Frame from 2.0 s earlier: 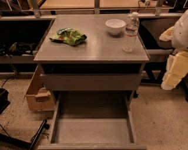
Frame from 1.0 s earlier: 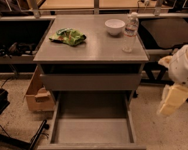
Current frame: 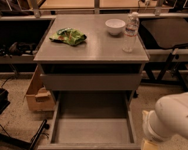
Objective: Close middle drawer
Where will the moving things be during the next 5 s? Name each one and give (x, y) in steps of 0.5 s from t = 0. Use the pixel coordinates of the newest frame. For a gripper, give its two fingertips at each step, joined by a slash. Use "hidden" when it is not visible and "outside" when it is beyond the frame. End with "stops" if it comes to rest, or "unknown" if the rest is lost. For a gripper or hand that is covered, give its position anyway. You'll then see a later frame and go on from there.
grey drawer: (93, 123) (93, 123) (93, 123) (93, 123) (93, 123) (93, 123) (93, 123) (93, 122) (93, 120) (93, 117) (93, 114)
robot gripper: outside outside outside outside outside outside outside outside (113, 149)/(115, 147) (111, 144)/(113, 142) (110, 139)/(112, 136)

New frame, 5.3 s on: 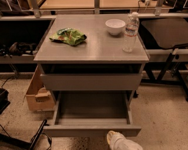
grey drawer: (93, 112) (92, 109) (92, 106) (92, 103) (92, 100) (92, 98) (92, 96) stops
robot gripper: (109, 136)/(111, 133) (105, 131)/(107, 128) (102, 126)/(104, 123) (102, 121)/(104, 118) (102, 116)/(103, 113) (102, 111)/(104, 108) (102, 107)/(104, 104) (102, 107)/(104, 104) (101, 112)/(104, 103) (99, 117)/(104, 103) (100, 112)/(104, 103)

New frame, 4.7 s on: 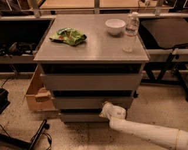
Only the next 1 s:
robot gripper: (100, 116)/(104, 103) (104, 115)/(107, 107) (116, 122)/(117, 119)

